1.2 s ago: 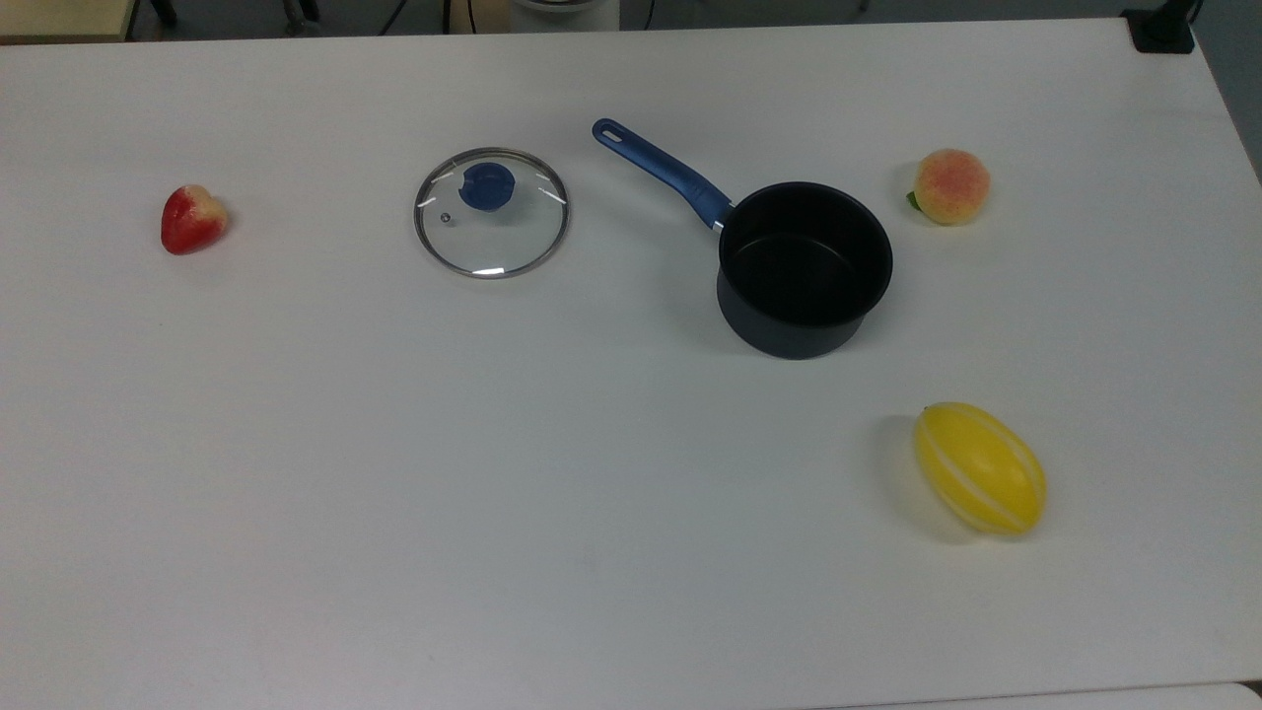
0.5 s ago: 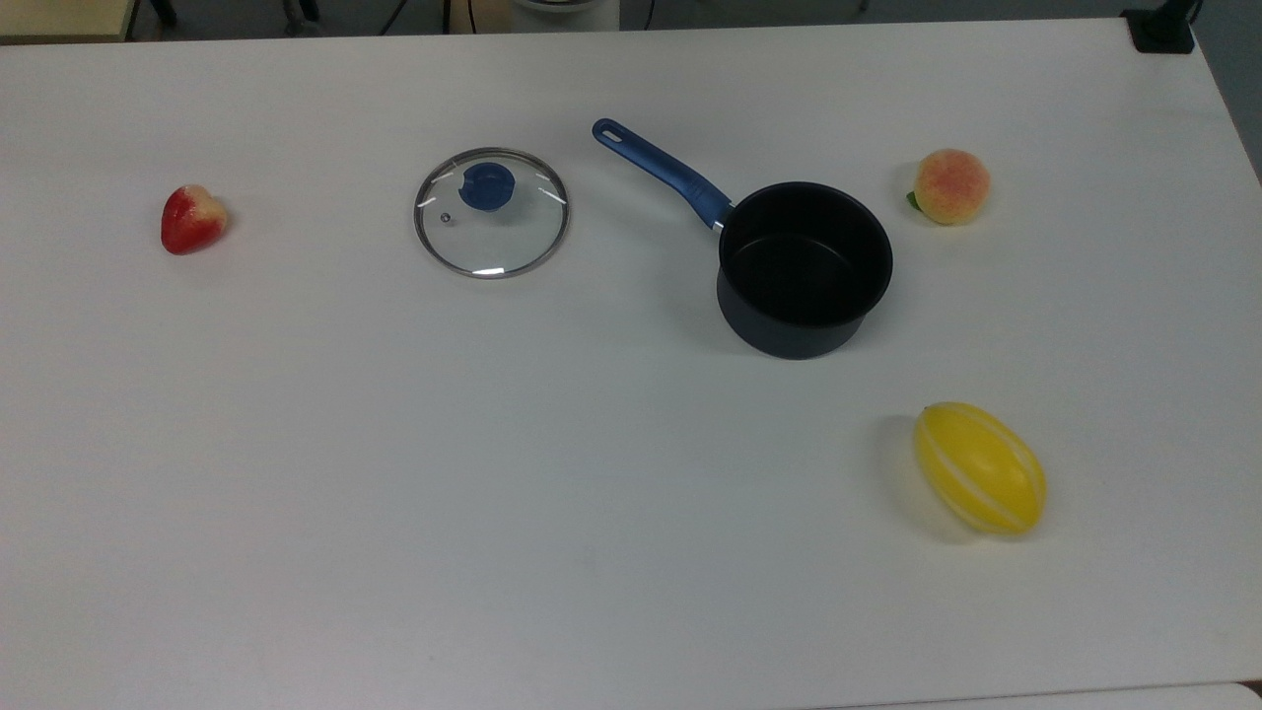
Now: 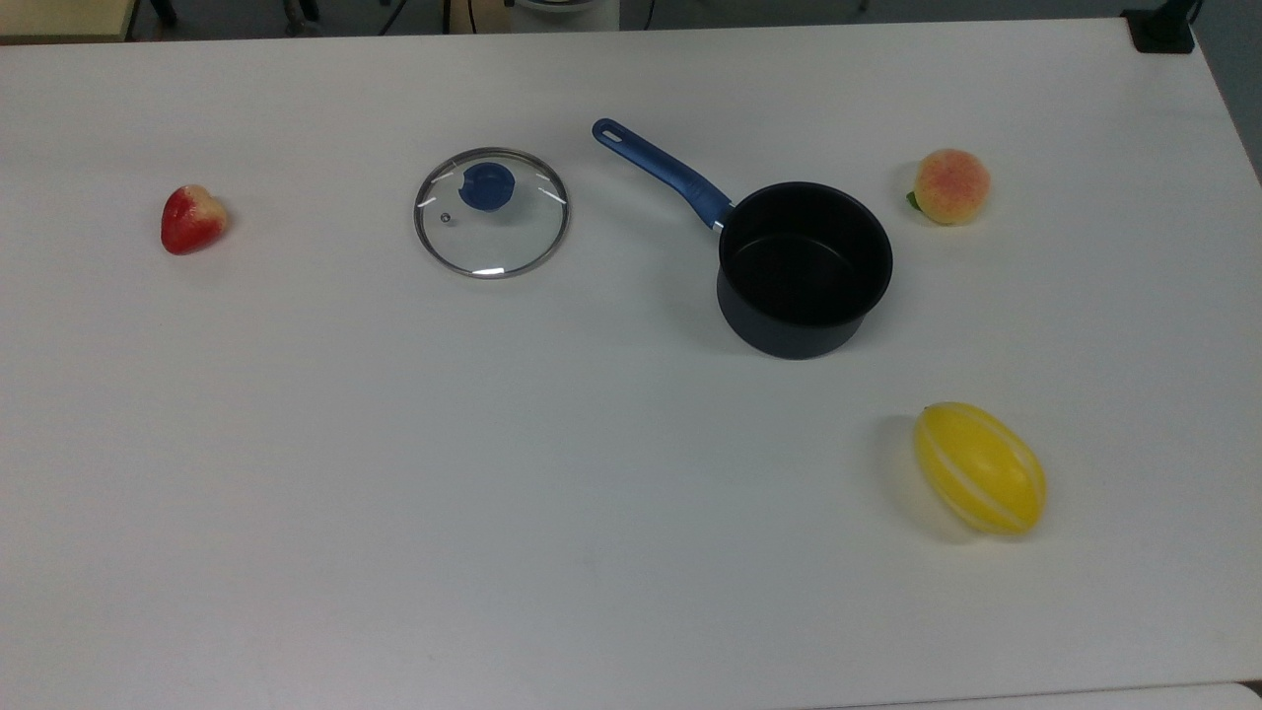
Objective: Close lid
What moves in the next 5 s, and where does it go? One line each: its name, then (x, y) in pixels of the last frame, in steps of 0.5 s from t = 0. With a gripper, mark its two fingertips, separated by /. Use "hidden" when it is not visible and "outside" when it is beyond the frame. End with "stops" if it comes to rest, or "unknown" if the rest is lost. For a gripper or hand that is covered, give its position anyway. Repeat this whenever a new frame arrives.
glass lid with blue knob: (491, 211) (491, 211) (491, 211) (491, 211) (491, 211) (487, 211) (482, 211) (495, 191) (585, 158) (699, 142) (777, 194)
black two-finger robot gripper: outside (398, 89)/(511, 93) (406, 128)/(508, 134) (423, 172)/(516, 175) (434, 192)/(522, 193) (441, 196)/(517, 197) (447, 196)/(510, 199) (456, 174)/(523, 178) (545, 139)/(618, 143) (659, 120)/(735, 124) (744, 170)/(815, 176)

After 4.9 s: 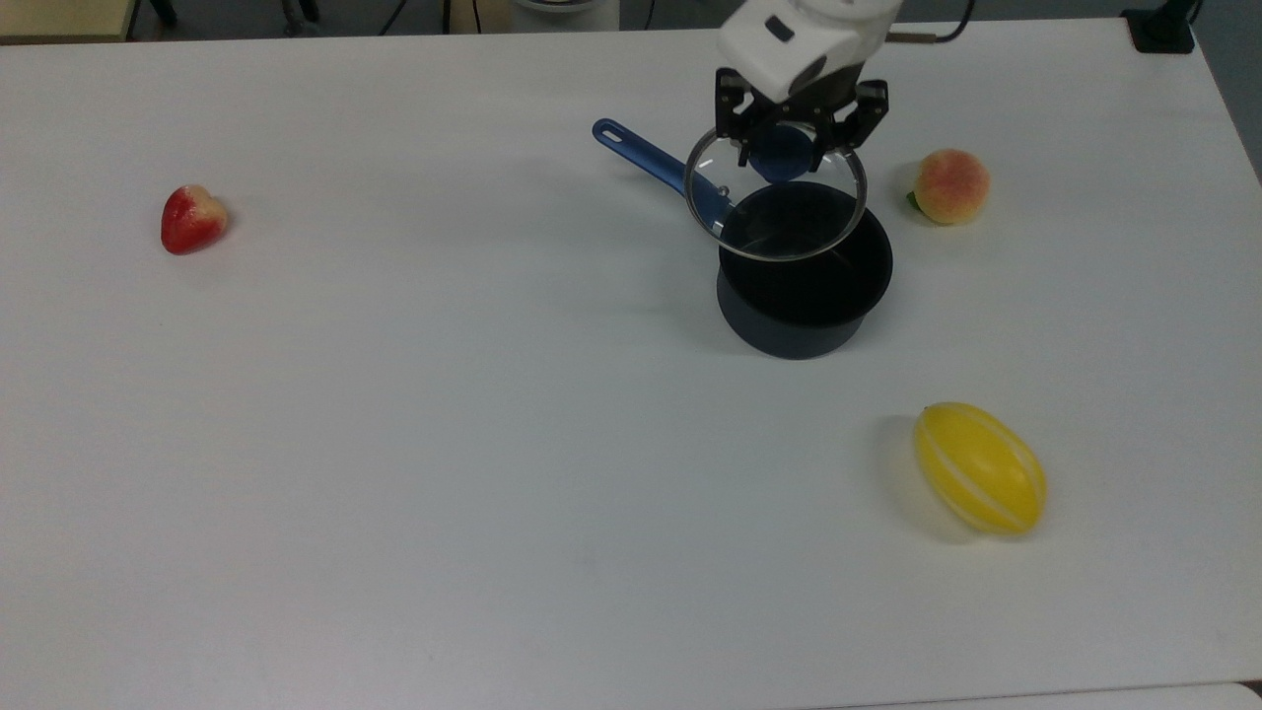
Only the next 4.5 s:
glass lid with blue knob: (775, 187) (788, 228) (798, 237) (805, 247) stops
black two-finger robot gripper: (741, 164)/(812, 170) (759, 204)/(826, 212) (768, 213)/(835, 223) (776, 223)/(843, 235) (779, 227)/(846, 239) (781, 229)/(849, 241) (771, 220)/(860, 236) (712, 133)/(821, 156) outside outside

